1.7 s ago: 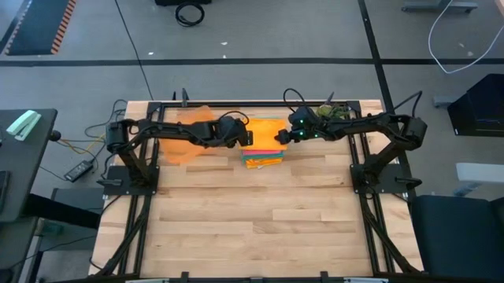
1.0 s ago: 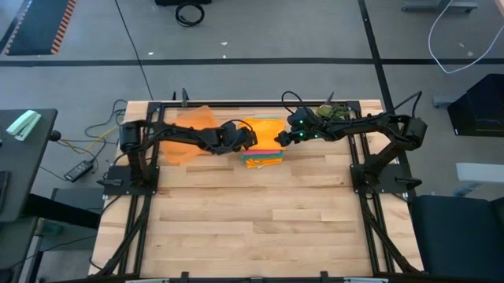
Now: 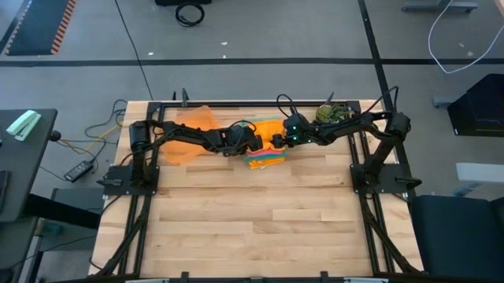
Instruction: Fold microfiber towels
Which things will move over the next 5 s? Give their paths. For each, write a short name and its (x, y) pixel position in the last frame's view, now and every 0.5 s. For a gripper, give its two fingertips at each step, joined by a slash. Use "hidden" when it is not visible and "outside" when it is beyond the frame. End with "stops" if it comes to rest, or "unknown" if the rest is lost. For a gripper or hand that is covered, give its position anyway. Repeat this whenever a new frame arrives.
stack of folded microfiber towels: (265, 141) (265, 142) (262, 137) (242, 125) (196, 123) (182, 125) (185, 127) (194, 133) (211, 134) stops
translucent orange tray: (191, 135) (191, 135) (191, 135) (191, 135) (191, 135) (191, 136) (194, 137) (198, 137) (210, 138) stops
robot's left gripper: (247, 150)/(258, 148) (254, 152)/(259, 151) (257, 144)/(260, 144) (244, 133)/(247, 134) (193, 128)/(197, 128) (179, 134)/(183, 134) (177, 128)/(181, 127) (184, 137)/(188, 137) (204, 138)/(207, 138) (203, 139)/(206, 139) (197, 141)/(200, 141)
robot's right gripper: (270, 146)/(279, 145) (271, 147)/(274, 146) (269, 138)/(271, 138) (251, 126)/(253, 126) (206, 123)/(208, 122) (194, 125)/(195, 124) (195, 116)/(197, 115) (205, 125)/(207, 124) (228, 132)/(230, 130) (225, 132)/(228, 130) (227, 130)/(235, 124)

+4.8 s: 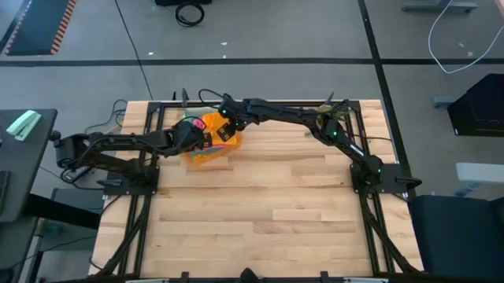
stack of folded microfiber towels: (210, 136) (210, 136) (210, 137) (208, 137) (204, 138) (202, 139) (203, 140) (207, 139) (222, 137) stops
translucent orange tray: (210, 138) (211, 138) (211, 138) (211, 139) (207, 139) (205, 139) (209, 140) (214, 140) (228, 138) stops
robot's left gripper: (199, 139)/(202, 139) (197, 143)/(201, 143) (190, 141)/(202, 139) (179, 122)/(191, 123) (200, 122)/(201, 123) (191, 128)/(192, 128) (188, 132)/(188, 132) (202, 133)/(202, 133) (219, 123)/(221, 124) (210, 124)/(210, 124) (208, 126)/(208, 126)
robot's right gripper: (227, 131)/(234, 126) (227, 121)/(236, 113) (238, 102)/(247, 95) (244, 109)/(252, 100) (238, 134)/(239, 134) (229, 139)/(229, 138) (235, 145)/(235, 145) (251, 150)/(251, 150) (279, 142)/(279, 142) (247, 131)/(248, 131) (235, 125)/(235, 125)

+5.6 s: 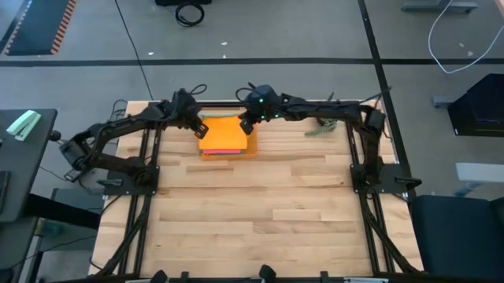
robot's left gripper: (203, 122)/(203, 123) (204, 132)/(204, 132) (191, 146)/(191, 146) (195, 155)/(195, 155) (197, 165)/(197, 165) stops
robot's right gripper: (238, 118)/(238, 118) (259, 139)/(259, 138) (290, 146)/(290, 146) (300, 153)/(300, 152) (303, 156)/(303, 155) stops

